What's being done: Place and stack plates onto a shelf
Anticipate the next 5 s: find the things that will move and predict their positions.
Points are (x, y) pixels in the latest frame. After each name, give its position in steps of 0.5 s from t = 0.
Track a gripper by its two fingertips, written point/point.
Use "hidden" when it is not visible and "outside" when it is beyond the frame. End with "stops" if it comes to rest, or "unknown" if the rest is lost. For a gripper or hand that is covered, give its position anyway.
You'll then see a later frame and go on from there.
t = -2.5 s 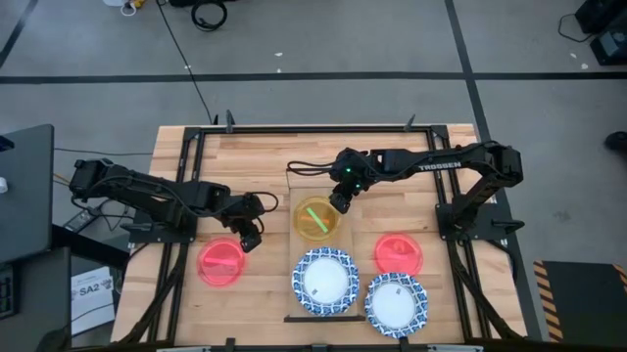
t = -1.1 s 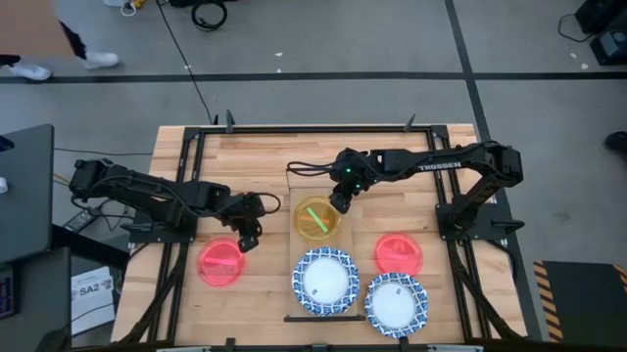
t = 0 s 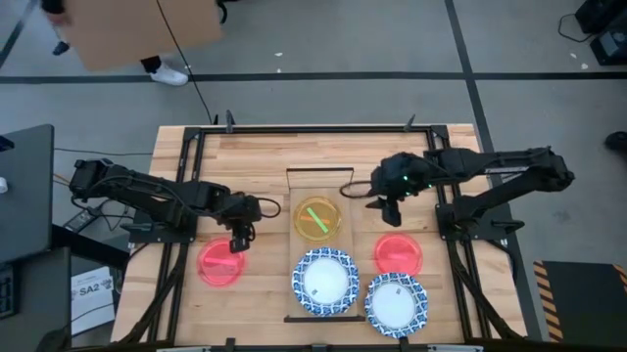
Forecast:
pink plastic plate: (220, 262) (220, 262) (220, 262) (220, 262) (222, 261) (224, 258) (225, 262) (240, 262) (256, 260) (272, 255) (289, 241)
robot's left gripper: (253, 226)/(254, 234) (236, 228)/(236, 236) (232, 235)/(231, 242) (225, 235)/(225, 243) (224, 238)/(224, 244) (224, 240)/(224, 242) (224, 242)/(224, 242) (236, 238)/(236, 238) (248, 236)/(248, 236) (265, 233)/(265, 233) (281, 225)/(281, 225)
robot's right gripper: (366, 207)/(366, 197) (377, 227)/(377, 218) stops

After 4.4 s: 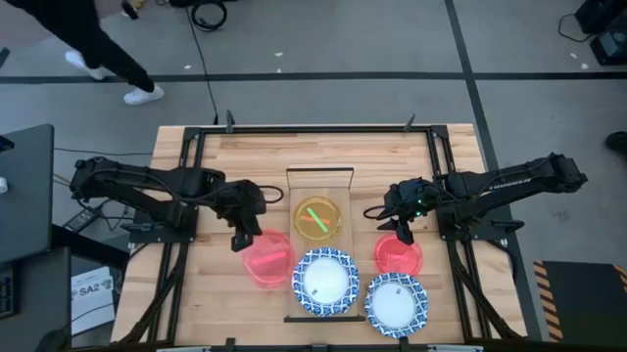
pink plastic plate: (268, 258) (285, 244) (302, 229) (316, 216) stops
robot's left gripper: (261, 233)/(261, 234) (278, 227)/(279, 228) (287, 211)/(287, 212) (297, 202)/(297, 203) (298, 201)/(298, 201) (300, 203)/(300, 203) (299, 204)/(300, 204) (299, 205)/(300, 206) stops

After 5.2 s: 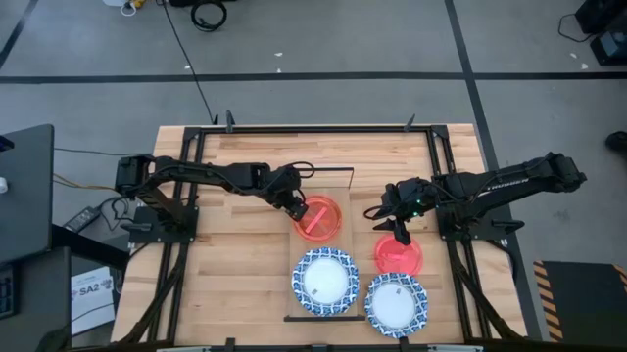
robot's left gripper: (295, 204)/(302, 209) (296, 205)/(301, 212) (286, 215)/(289, 226) (284, 225)/(286, 237) (287, 226)/(290, 237) stops
robot's right gripper: (373, 229)/(372, 220) (373, 229)/(372, 221) (373, 241)/(372, 233) (388, 268)/(385, 260) (397, 277)/(394, 267) (396, 278)/(394, 269) (396, 278)/(394, 269) (397, 278)/(395, 271) (398, 277)/(398, 276) (399, 278)/(399, 278) (403, 282)/(403, 282)

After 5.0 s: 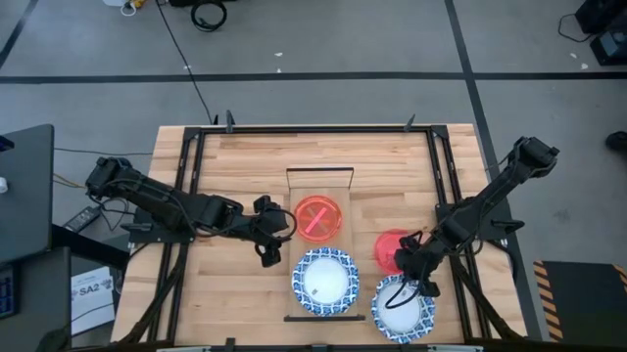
blue patterned paper plate: (403, 308) (398, 299) (387, 285) (365, 271) (345, 269) (338, 272) (331, 274) stops
robot's right gripper: (403, 282)/(403, 282) (407, 281)/(406, 281) (388, 264)/(388, 263) (370, 245)/(370, 244) (345, 243)/(345, 243) (333, 247)/(333, 247) (333, 251)/(332, 250) (336, 251)/(336, 250) (336, 251)/(335, 250) (336, 253)/(335, 249) (329, 255)/(326, 246)

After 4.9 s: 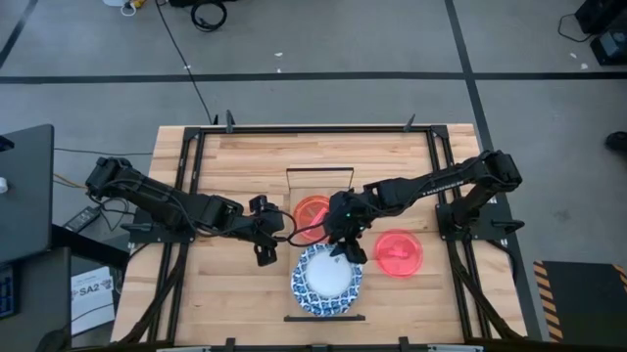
robot's right gripper: (331, 256)/(329, 247) (325, 245)/(322, 236) (324, 244)/(321, 235) (329, 247)/(327, 237) (327, 241)/(325, 231) (330, 252)/(326, 242) (338, 255)/(334, 245) (342, 251)/(338, 240) (371, 236)/(366, 225) (385, 228)/(382, 219) (385, 228)/(384, 219)

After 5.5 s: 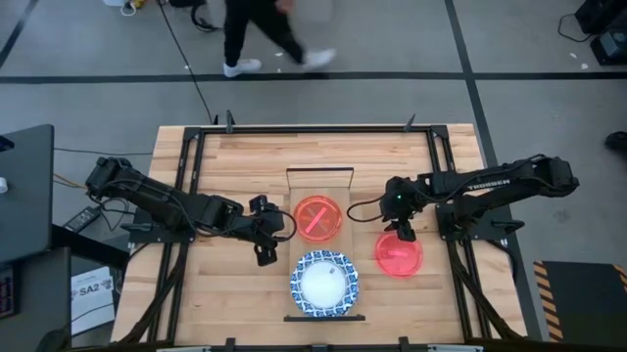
pink plastic plate: (399, 253) (399, 253) (399, 253) (397, 253) (394, 253) (391, 252) (385, 242) (378, 230) (364, 220) (339, 214) (324, 211)
robot's right gripper: (385, 231)/(384, 223) (387, 233)/(385, 225) (389, 238)/(388, 230) (389, 237)/(387, 229) (388, 233)/(388, 231) (387, 231)/(387, 231) (382, 222)/(382, 222) (377, 209)/(377, 209) (369, 195)/(369, 194) (343, 186)/(343, 186) (327, 191)/(327, 191)

